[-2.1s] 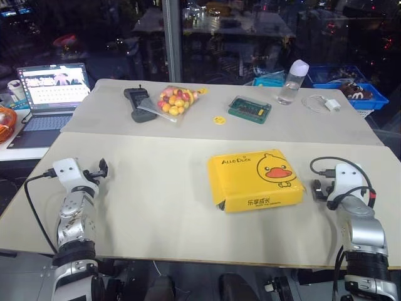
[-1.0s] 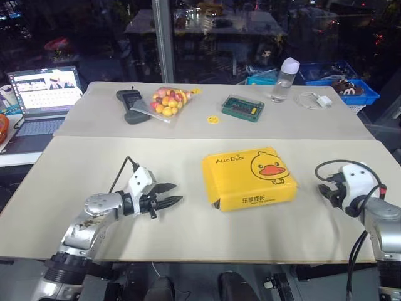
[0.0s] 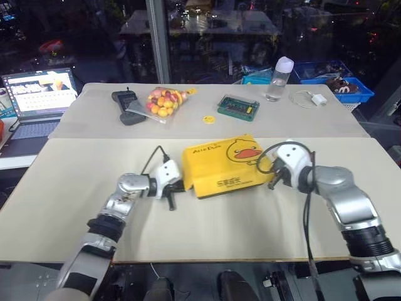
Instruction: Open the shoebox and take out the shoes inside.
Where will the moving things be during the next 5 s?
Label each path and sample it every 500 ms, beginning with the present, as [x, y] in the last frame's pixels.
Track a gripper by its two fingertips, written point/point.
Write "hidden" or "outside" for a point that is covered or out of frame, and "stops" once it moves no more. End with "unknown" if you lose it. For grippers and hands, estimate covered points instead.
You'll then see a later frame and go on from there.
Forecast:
yellow duck shoebox: [228, 166] [180, 168] [184, 170] [184, 171] [184, 171] [184, 171] [182, 162] [180, 159] stops
left gripper: [196, 184]/[195, 182] [149, 182]/[148, 180] [144, 182]/[143, 180] [134, 192]/[133, 190] [126, 211]/[124, 209] [139, 207]/[137, 205] [144, 208]/[142, 206] [149, 210]/[147, 209] [153, 213]/[151, 211] [157, 217]/[155, 215] [157, 215]/[155, 213]
right gripper: [263, 171]/[266, 165] [217, 176]/[219, 171] [231, 183]/[233, 179] [228, 197]/[229, 194] [211, 214]/[212, 213] [199, 201]/[200, 199] [190, 176]/[192, 173] [187, 164]/[189, 153] [183, 167]/[186, 147] [183, 173]/[185, 150] [183, 175]/[184, 153]

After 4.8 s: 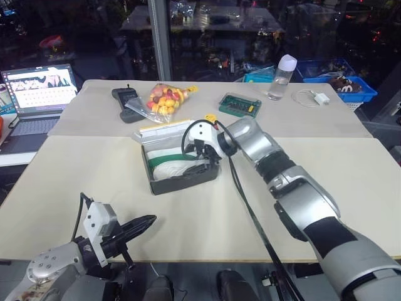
green shoe with white sole: [183, 170] [183, 170] [183, 168] [179, 156] [175, 143] [222, 110] [268, 78] [279, 130] [277, 152] [276, 156] [276, 156]
green shoe with white sole: [176, 159] [176, 159] [177, 157] [174, 155] [172, 152] [172, 161] [172, 169] stops
left gripper: [157, 217]/[155, 215] [157, 213]/[155, 211] [157, 211]/[155, 209] [157, 211]/[155, 209] [155, 213]/[154, 211] [157, 212]/[155, 210] [158, 211]/[156, 209] [165, 199]/[163, 198] [168, 197]/[166, 195] stops
right gripper: [183, 174]/[184, 150] [184, 176]/[184, 158] [185, 172]/[187, 162] [181, 160]/[185, 151] [176, 148]/[182, 139] [222, 118]/[228, 110] [268, 88]/[274, 82] [274, 139]/[279, 133] [262, 169]/[274, 156] [231, 171]/[240, 155] [185, 171]/[190, 151]

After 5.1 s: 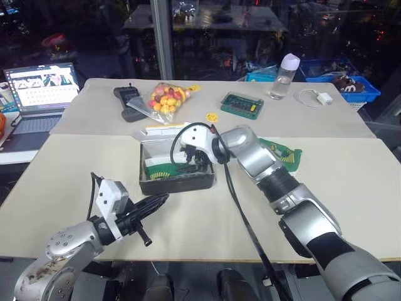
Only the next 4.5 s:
green shoe with white sole: [172, 169] [175, 172] [174, 169] [175, 139] [259, 132] [259, 170] [262, 169] [265, 168] stops
left gripper: [169, 195]/[167, 193] [172, 193]/[170, 191] [172, 194]/[170, 192] [169, 199]/[167, 197] [172, 202]/[170, 200] [175, 200]/[174, 198] [168, 202]/[166, 201] [160, 205]/[158, 203] [127, 191]/[125, 190] [100, 165]/[97, 165]
right gripper: [175, 171]/[180, 150] [176, 175]/[180, 161] [179, 167]/[182, 157] [185, 139]/[190, 130] [268, 133]/[276, 125] [264, 168]/[276, 161] [270, 167]/[282, 157] [277, 166]/[289, 153] [282, 165]/[295, 153] [285, 159]/[299, 150]

